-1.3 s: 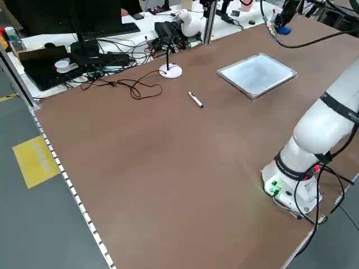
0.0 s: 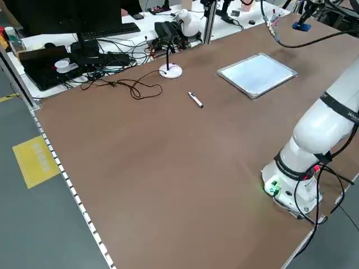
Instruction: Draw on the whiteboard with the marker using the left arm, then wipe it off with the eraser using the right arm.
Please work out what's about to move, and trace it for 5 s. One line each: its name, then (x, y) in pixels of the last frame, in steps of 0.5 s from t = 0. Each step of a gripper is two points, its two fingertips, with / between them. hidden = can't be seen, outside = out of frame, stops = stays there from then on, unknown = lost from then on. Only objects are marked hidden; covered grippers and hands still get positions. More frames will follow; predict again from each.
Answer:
blue whiteboard eraser: (302, 27) (302, 33) (302, 38) (302, 44) (301, 45) (300, 47) stops
black robot gripper: (298, 25)/(302, 25) (298, 30)/(302, 31) (298, 36)/(301, 37) (297, 42)/(301, 43) (296, 43)/(300, 44) (295, 43)/(300, 44) (295, 43)/(300, 43) (296, 37)/(303, 36) (298, 31)/(306, 28) (301, 18)/(308, 18) outside

